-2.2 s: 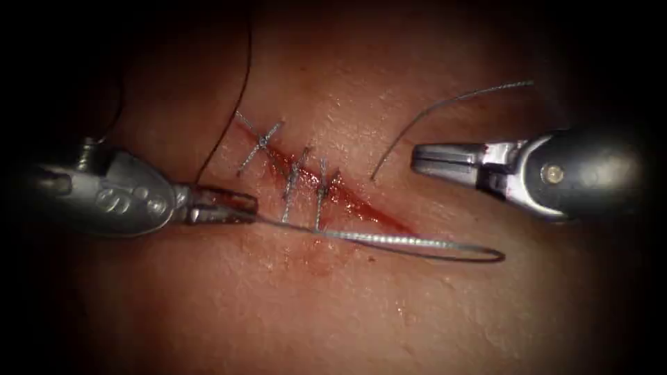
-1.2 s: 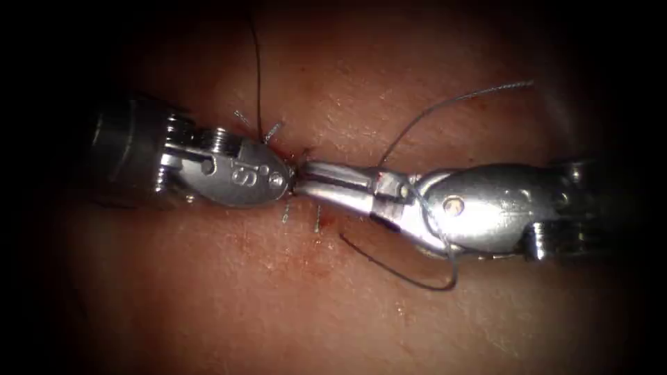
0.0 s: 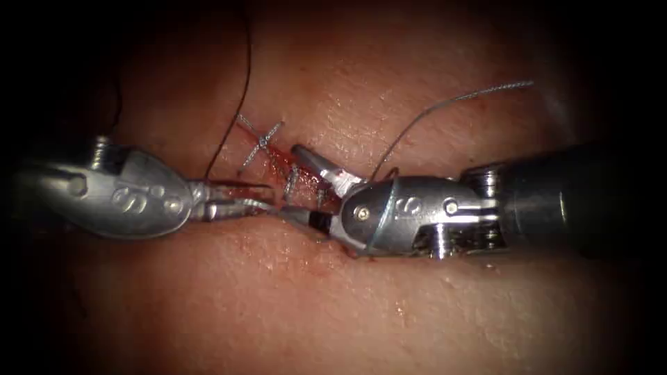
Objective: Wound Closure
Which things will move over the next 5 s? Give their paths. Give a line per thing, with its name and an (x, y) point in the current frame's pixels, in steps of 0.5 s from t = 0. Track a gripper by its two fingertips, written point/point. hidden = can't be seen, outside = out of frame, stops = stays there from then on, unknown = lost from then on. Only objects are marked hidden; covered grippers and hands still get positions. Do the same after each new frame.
blue-grey suture thread: (307, 161) (314, 146) (323, 146) (321, 148) (320, 151) (330, 147) (333, 139) (333, 135) (336, 132) (343, 123) (349, 115)
curved suture needle: (110, 110) hidden hidden hidden hidden hidden hidden hidden hidden hidden (75, 141)
left gripper: (274, 193)/(273, 207) (317, 127)/(315, 141) (345, 146)/(343, 159) (336, 172)/(335, 183) (331, 208)/(331, 218) (369, 202)/(369, 214) (400, 177)/(400, 190) (403, 169)/(403, 182) (394, 153)/(394, 166) (370, 107)/(369, 119) (347, 61)/(345, 72)
right gripper: (294, 149)/(277, 211) (254, 199)/(243, 244) (253, 191)/(242, 235) (281, 166)/(266, 208) (332, 148)/(311, 189) (413, 135)/(374, 174) (454, 121)/(407, 151) (455, 112)/(408, 135) (450, 110)/(408, 130) (433, 131)/(405, 145) (417, 153)/(402, 159)

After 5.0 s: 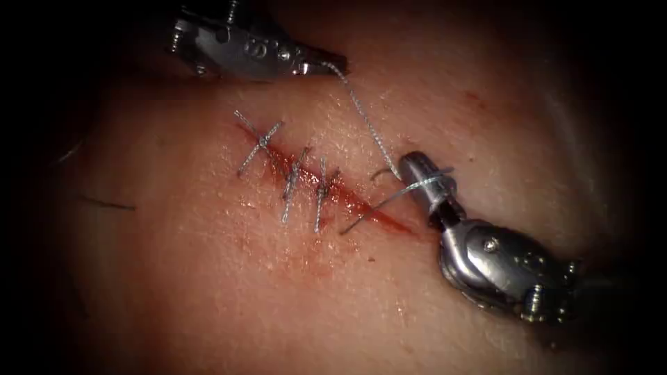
blue-grey suture thread: (349, 115) (362, 133) (366, 148) (367, 151) (369, 151) (368, 155) (365, 160) (360, 165) (352, 179) (357, 180) (370, 167)
curved suture needle: (75, 141) (63, 153) (61, 155) (65, 152) (83, 133) (95, 118) (100, 112) (104, 109) (106, 112) (105, 117) (102, 121)
left gripper: (347, 61)/(345, 72) (377, 7)/(376, 18) outside outside outside outside outside outside outside outside outside
right gripper: (417, 153)/(402, 159) (348, 197)/(335, 205) (326, 241)/(315, 248) (323, 255)/(313, 262) (316, 271)/(305, 279) (306, 291)/(296, 298) (298, 303)/(288, 311) (289, 311)/(279, 319) (296, 335)/(287, 342) (322, 331)/(300, 360) (353, 300)/(308, 367)

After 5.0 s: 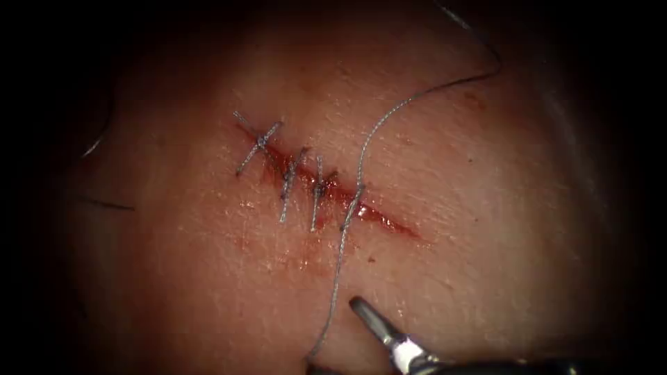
blue-grey suture thread: (370, 167) (370, 151) (347, 168) (339, 172) (339, 174) (335, 183) (328, 194) (328, 198) (328, 198) (302, 205) (276, 213)
curved suture needle: (102, 121) (102, 121) hidden hidden hidden hidden hidden hidden (110, 110) (114, 127) (117, 144)
left gripper: outside (344, 52)/(342, 68) (318, 134)/(317, 147) (340, 178)/(339, 190) (353, 172)/(352, 184) (356, 173)/(355, 185) (352, 187)/(352, 199) (341, 200)/(342, 211) (325, 207)/(325, 220) outside outside
right gripper: (353, 300)/(308, 367) (331, 186)/(324, 198) (350, 121)/(340, 135) (334, 108)/(328, 124) (298, 186)/(299, 201) (280, 275)/(306, 305) (272, 321)/(326, 373) (289, 323)/(333, 370) (305, 348)/(313, 355) (331, 292)/(337, 302) (356, 237)/(362, 248)

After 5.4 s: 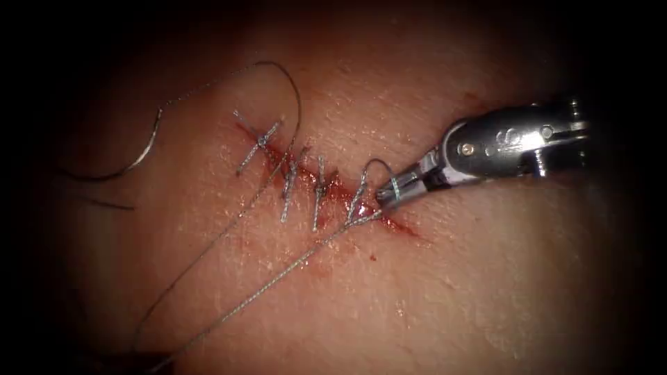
blue-grey suture thread: (255, 219) (252, 238) (254, 252) (261, 257) (260, 260) (267, 256) (287, 245) (271, 245) (313, 208) (318, 209) (313, 214)
curved suture needle: (120, 157) (115, 172) (110, 185) (106, 195) (103, 200) (105, 195) (114, 185) stops
left gripper: outside outside outside outside outside outside outside (120, 271)/(124, 291) (257, 123)/(260, 142) (326, 103)/(327, 117) (340, 136)/(341, 149)
right gripper: (376, 193)/(381, 205) (381, 172)/(387, 184) (387, 150)/(392, 162) (390, 139)/(395, 151) (388, 144)/(392, 156) (427, 132)/(427, 158) (534, 96)/(524, 156) (425, 169)/(420, 183) (301, 184)/(298, 196) (283, 217)/(279, 232) (287, 197)/(268, 248)

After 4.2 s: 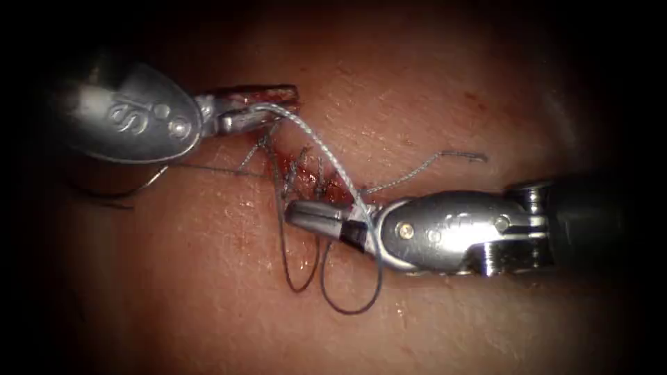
blue-grey suture thread: (318, 203) (318, 214) (309, 214) (316, 222) (322, 216) (323, 214) (322, 212) (316, 208) (301, 200) (279, 160) (301, 132)
curved suture needle: (114, 185) (114, 185) (114, 185) hidden hidden hidden hidden hidden hidden (116, 188) (128, 147)
left gripper: (297, 93)/(298, 108) (345, 109)/(346, 123) (337, 154)/(338, 166) (339, 185)/(340, 197) (366, 196)/(368, 207) (380, 195)/(381, 207) (384, 196)/(385, 207) (365, 202)/(366, 213) (333, 165)/(333, 176) (319, 44)/(317, 54) outside
right gripper: (291, 204)/(287, 219) (278, 226)/(274, 242) (293, 178)/(265, 253) (306, 154)/(267, 229) (412, 147)/(368, 185) (433, 149)/(394, 172) (426, 148)/(392, 164) (409, 130)/(378, 143) (373, 144)/(364, 152) (344, 194)/(336, 204) (333, 235)/(325, 246)

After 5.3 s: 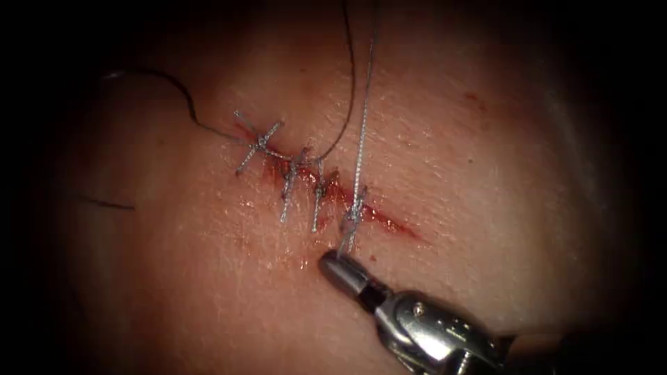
blue-grey suture thread: (323, 120) (328, 120) (324, 124) (327, 142) (328, 146) (328, 146) (324, 146) (323, 146) (347, 146) (363, 149) (349, 156)
curved suture needle: (146, 90) (125, 135) (123, 142) (125, 145) (125, 146) (125, 146) (125, 146) (126, 145) (130, 147) (135, 149) (135, 150)
right gripper: (330, 252)/(321, 262) (338, 243)/(328, 252) (319, 253)/(310, 263) (363, 286)/(336, 342) (400, 201)/(360, 261) (364, 144)/(324, 196) (332, 122)/(292, 171) (315, 120)/(276, 169) (341, 135)/(309, 188) (377, 134)/(344, 190) outside

